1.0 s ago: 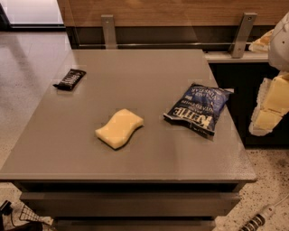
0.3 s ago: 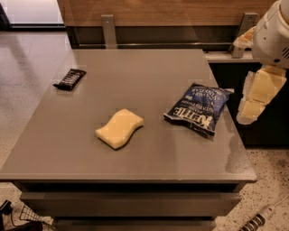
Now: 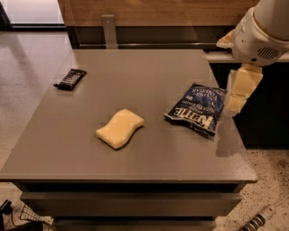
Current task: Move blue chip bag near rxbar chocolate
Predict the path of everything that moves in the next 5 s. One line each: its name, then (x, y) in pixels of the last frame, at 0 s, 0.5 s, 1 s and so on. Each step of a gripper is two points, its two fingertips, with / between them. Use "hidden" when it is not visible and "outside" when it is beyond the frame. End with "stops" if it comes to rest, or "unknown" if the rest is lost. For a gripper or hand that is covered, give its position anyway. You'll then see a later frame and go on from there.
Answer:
blue chip bag: (199, 108) (199, 108) (199, 108) (199, 108) (198, 109) (197, 108) (197, 105) (197, 99) (197, 94) (183, 71) (160, 49)
robot gripper: (229, 113)/(218, 44) (221, 118)/(205, 55) (218, 126)/(196, 69) (211, 130)/(188, 78) (203, 131)/(186, 88) (200, 127)/(186, 92) (196, 119)/(190, 96) (196, 113)/(190, 91) (196, 108)/(190, 87) (182, 87)/(177, 65) (161, 65)/(157, 44)

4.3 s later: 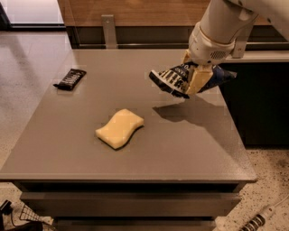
blue chip bag: (190, 79) (168, 56) (145, 34) (127, 18) (118, 17) (114, 34) (111, 51) (104, 60) (100, 65) (99, 66) (97, 65)
robot gripper: (190, 94)/(184, 72) (168, 72)/(164, 51) (147, 51)/(143, 30) (129, 36)/(126, 15) (119, 34)/(117, 14) (116, 48)/(113, 28) (112, 63)/(109, 43) (106, 73)/(103, 53) (102, 76)/(98, 57) (101, 77)/(97, 58) (99, 76)/(96, 58)

